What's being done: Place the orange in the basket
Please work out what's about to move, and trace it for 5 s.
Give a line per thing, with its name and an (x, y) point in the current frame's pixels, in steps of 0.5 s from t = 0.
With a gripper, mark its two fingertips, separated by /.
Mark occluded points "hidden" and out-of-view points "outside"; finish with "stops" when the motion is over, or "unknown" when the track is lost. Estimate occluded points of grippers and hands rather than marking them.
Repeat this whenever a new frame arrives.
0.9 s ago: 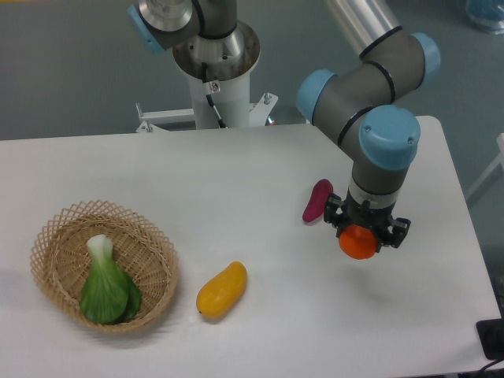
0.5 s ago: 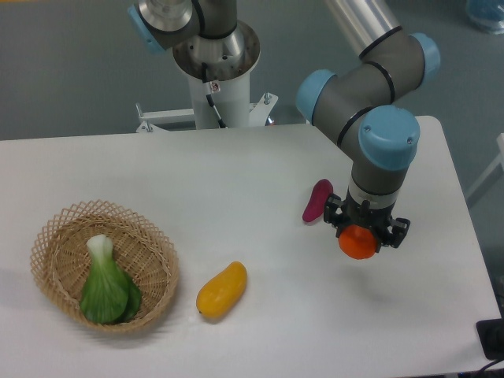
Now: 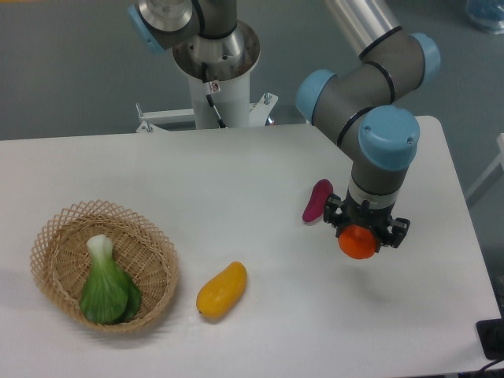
orange: (358, 241) (352, 241) (322, 251) (256, 266) (191, 271) (143, 273) (145, 272) stops
gripper: (375, 246)/(341, 234) (373, 246)/(340, 233) (350, 253)/(317, 242) (273, 273)/(240, 259) (210, 280)/(179, 263) (159, 280)/(131, 262) (158, 282)/(123, 259) (158, 283)/(123, 260) (234, 278)/(191, 263) (322, 256)/(276, 243) (338, 248)/(293, 233)

